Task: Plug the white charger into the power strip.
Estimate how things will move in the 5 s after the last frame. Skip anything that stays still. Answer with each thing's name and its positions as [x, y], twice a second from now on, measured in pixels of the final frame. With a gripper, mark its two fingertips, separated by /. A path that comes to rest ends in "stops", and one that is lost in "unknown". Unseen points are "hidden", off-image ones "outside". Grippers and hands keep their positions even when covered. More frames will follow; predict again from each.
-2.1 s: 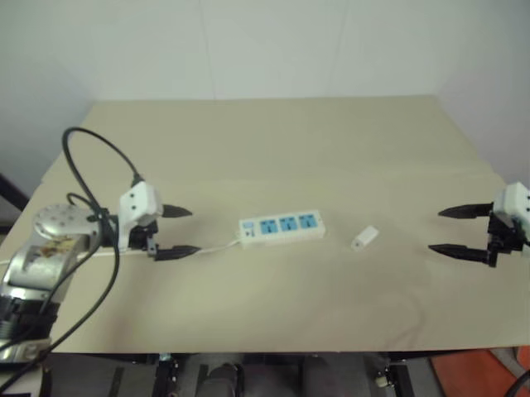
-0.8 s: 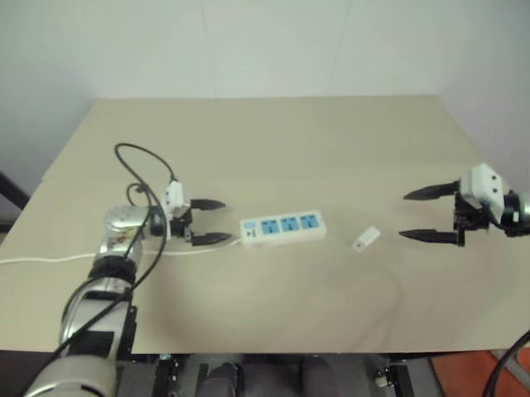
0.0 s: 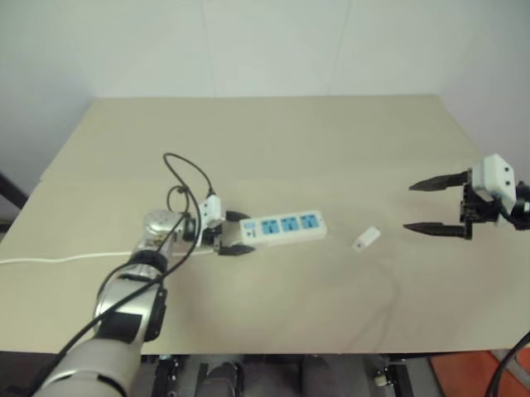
white power strip with blue sockets: [282, 227] [282, 226] [282, 225] [282, 227] [280, 228] [279, 228] [279, 228] [279, 229] [279, 229] [279, 233] [288, 247]
white charger: [366, 239] [366, 239] [366, 239] [366, 239] [364, 239] hidden hidden hidden hidden [349, 209] [330, 186]
left gripper: [251, 218]/[256, 249] [254, 219]/[260, 247] [255, 219]/[262, 246] [255, 220]/[262, 246] [252, 221]/[258, 247] [252, 221]/[258, 248] [252, 221]/[258, 248] [251, 221]/[258, 248] [251, 221]/[258, 249] [252, 224]/[258, 251] [259, 234]/[263, 262]
right gripper: [408, 189]/[402, 226] [405, 192]/[400, 229] [387, 201]/[390, 236] [344, 218]/[366, 251] [329, 231]/[352, 261] [327, 239]/[352, 266] [328, 236]/[355, 259] [331, 232]/[350, 251] [333, 228]/[346, 242] [337, 206]/[343, 218] [322, 172]/[322, 182]

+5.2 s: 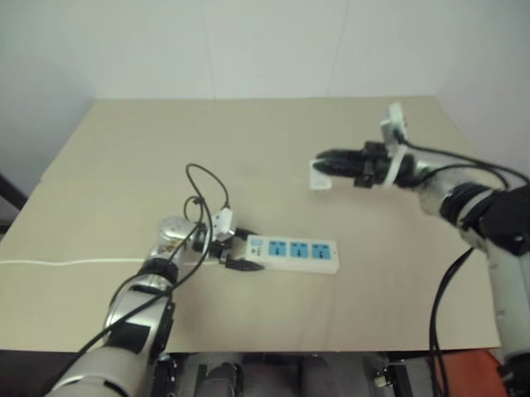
white charger: [320, 175] [299, 201] [284, 215] [271, 229] [272, 233] [276, 234] [276, 235] [276, 237] stops
right gripper: [316, 156]/[312, 165] [295, 184]/[292, 194] [279, 198]/[277, 210] [265, 212]/[264, 225] [267, 217]/[265, 230] [271, 218]/[268, 231] [272, 219]/[269, 233] [272, 221]/[269, 235] [272, 223]/[268, 237] [273, 224]/[268, 242] [274, 224]/[269, 250]

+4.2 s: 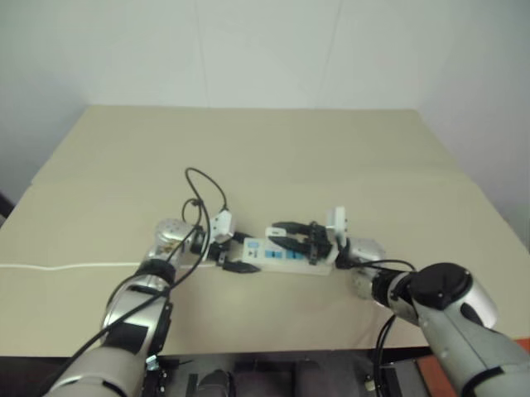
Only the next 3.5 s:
left gripper: [258, 241]/[261, 270] [261, 239]/[262, 268] [263, 237]/[263, 267] [255, 229]/[254, 261] [212, 227]/[207, 262] [199, 216]/[199, 254] [193, 212]/[194, 249] [195, 213]/[198, 250]
right gripper: [272, 224]/[267, 237] [273, 224]/[268, 245] [275, 224]/[269, 253] [295, 222]/[290, 256] [372, 216]/[373, 253] [389, 224]/[393, 262] [369, 205]/[371, 244] [367, 199]/[363, 237]

